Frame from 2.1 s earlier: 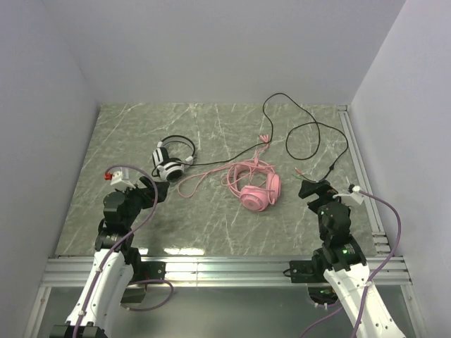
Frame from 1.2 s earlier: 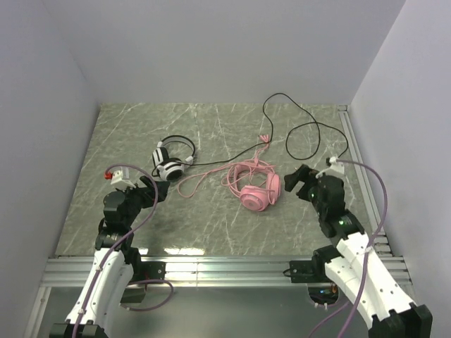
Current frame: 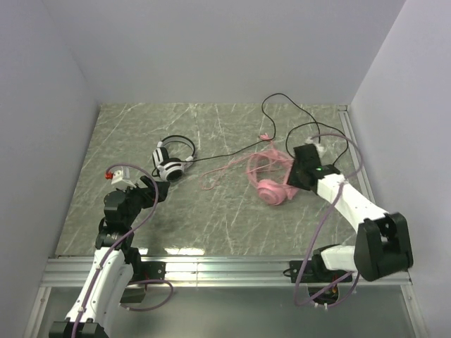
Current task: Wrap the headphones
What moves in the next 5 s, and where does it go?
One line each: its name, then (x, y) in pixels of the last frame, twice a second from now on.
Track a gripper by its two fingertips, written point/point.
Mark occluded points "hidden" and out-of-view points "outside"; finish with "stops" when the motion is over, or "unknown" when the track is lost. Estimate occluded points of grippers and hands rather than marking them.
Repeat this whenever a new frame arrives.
pink headphones: (273, 178) (293, 176) stops
black and white corded headphones: (173, 158) (173, 158) (173, 158) (173, 158) (173, 158) (173, 158) (187, 174) (199, 196) (203, 200) stops
left gripper: (170, 183)/(144, 177) (169, 178)/(142, 171) (173, 164)/(147, 161) (184, 145)/(158, 150) (194, 126)/(170, 139) (195, 141)/(181, 144) (214, 175)/(204, 175) (229, 203)/(220, 211) (224, 198)/(202, 202) (202, 182)/(163, 180) (187, 185)/(157, 175)
right gripper: (289, 181)/(297, 185) (295, 173)/(307, 180) (296, 171)/(309, 179) (293, 171)/(307, 179) (290, 170)/(304, 179) (289, 172)/(303, 182) (288, 175)/(303, 184) (277, 180)/(293, 187) (253, 181)/(268, 185) (226, 181)/(239, 185) (209, 181)/(221, 191)

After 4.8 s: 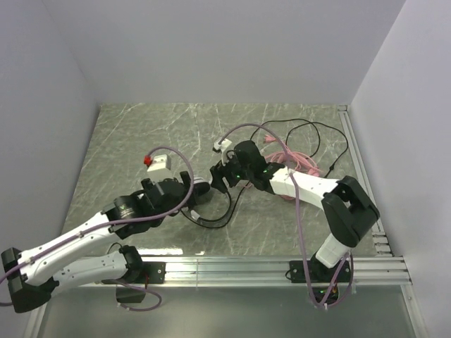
black and white corded headphones: (204, 200) (204, 199) (198, 196) (204, 189) (208, 185) stops
left gripper: (186, 173)/(146, 180) (188, 199)/(170, 169) (184, 197)/(169, 168) (190, 192)/(172, 168) (195, 195)/(178, 174) (195, 205)/(183, 190) (196, 210)/(188, 200) (198, 208)/(191, 200) (197, 207)/(191, 199) stops
right gripper: (214, 184)/(226, 190) (203, 178)/(216, 192) (200, 176)/(211, 190) (203, 180)/(212, 198) (212, 179)/(215, 200) (223, 181)/(229, 194) (228, 182)/(238, 191) (217, 179)/(226, 189) (204, 179)/(216, 189) (201, 182)/(215, 190) (200, 182)/(214, 190)

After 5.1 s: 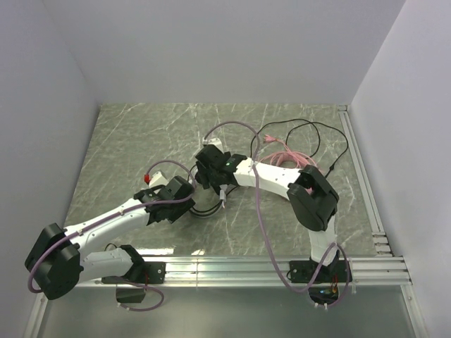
black and white corded headphones: (208, 185) (207, 182) (206, 179) (206, 178) (206, 177) (201, 153) (201, 148) (200, 150) (198, 150) (199, 148) (201, 148)
left gripper: (195, 206)/(189, 199) (193, 198)/(185, 194) (191, 190)/(181, 188) (186, 190)/(179, 187) (182, 191)/(177, 187) (169, 170)/(166, 164) (167, 161)/(161, 155) (166, 162)/(160, 156) (164, 163)/(158, 157) (165, 161)/(160, 155) (168, 160)/(162, 154)
right gripper: (199, 182)/(214, 190) (203, 177)/(214, 189) (206, 172)/(214, 188) (214, 173)/(223, 188) (223, 176)/(235, 189) (241, 189)/(251, 207) (222, 186)/(234, 205) (218, 170)/(218, 185) (218, 160)/(217, 171) (208, 173)/(210, 179) (199, 208)/(201, 211)

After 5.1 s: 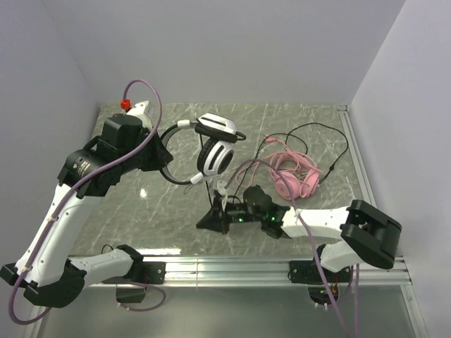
black and white corded headphones: (202, 148) (202, 149) (199, 137) (196, 121) (196, 135) (207, 159) (215, 178) (219, 191) (221, 197) (221, 186) (221, 175)
left gripper: (168, 161)/(163, 154) (169, 163)/(164, 157) (167, 155)/(163, 148) (167, 142)/(163, 135) (170, 153)/(166, 147) (181, 169)/(179, 162) (183, 177)/(182, 170) (184, 184)/(185, 177) (185, 189)/(186, 181) (185, 181)/(185, 174) (185, 173)/(183, 166)
right gripper: (197, 225)/(198, 227) (198, 248)/(199, 250) (201, 254)/(202, 256) (202, 258)/(203, 260) (204, 241)/(206, 243) (216, 196)/(218, 198) (228, 175)/(229, 177) (237, 158)/(238, 160) (243, 147)/(245, 150) (247, 151)/(248, 153) (251, 154)/(252, 157)

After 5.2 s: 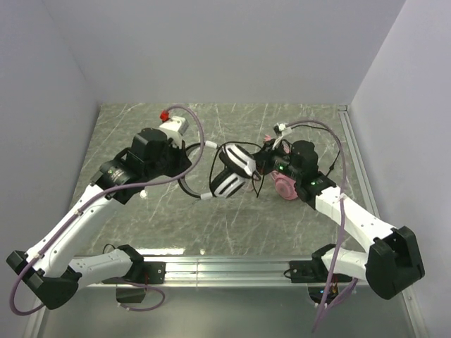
black and white corded headphones: (221, 170) (213, 145) (205, 130) (199, 131) (196, 136) (195, 142) (201, 152) (207, 162) (217, 180) (226, 195) (228, 190)
left gripper: (185, 169)/(183, 162) (181, 155)/(177, 148) (176, 146)/(171, 139) (171, 148)/(167, 141) (169, 152)/(166, 146) (168, 157)/(166, 150) (173, 164)/(171, 158) (177, 172)/(177, 165) (185, 179)/(185, 172) (192, 185)/(193, 178) (198, 181)/(197, 174)
right gripper: (252, 156)/(254, 158) (227, 184)/(228, 186) (209, 207)/(210, 210) (206, 223)/(208, 226) (209, 237)/(211, 239) (213, 244)/(214, 246) (219, 217)/(221, 219) (225, 190)/(227, 192) (235, 166)/(237, 168) (250, 151)/(251, 153) (252, 159)/(253, 161)

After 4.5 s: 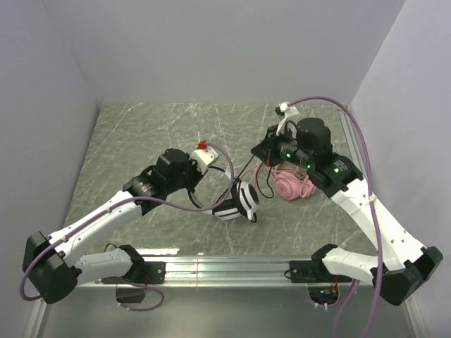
black and white corded headphones: (227, 196) (228, 190) (227, 172) (225, 163) (222, 149) (213, 138) (197, 134) (183, 134) (186, 143) (205, 152) (221, 173)
left gripper: (192, 186)/(194, 179) (198, 181)/(197, 174) (200, 171)/(197, 164) (202, 166)/(199, 159) (202, 159)/(199, 152) (191, 156)/(187, 150) (176, 155)/(172, 149) (162, 155)/(160, 149) (166, 160)/(164, 154) (184, 170)/(182, 164) (195, 183)/(195, 176)
right gripper: (251, 150)/(252, 152) (252, 159)/(253, 161) (255, 157)/(256, 160) (263, 160)/(264, 162) (244, 178)/(246, 181) (229, 199)/(230, 201) (225, 214)/(227, 217) (227, 226)/(228, 228) (234, 222)/(236, 224) (242, 190)/(243, 192) (247, 161)/(249, 163)

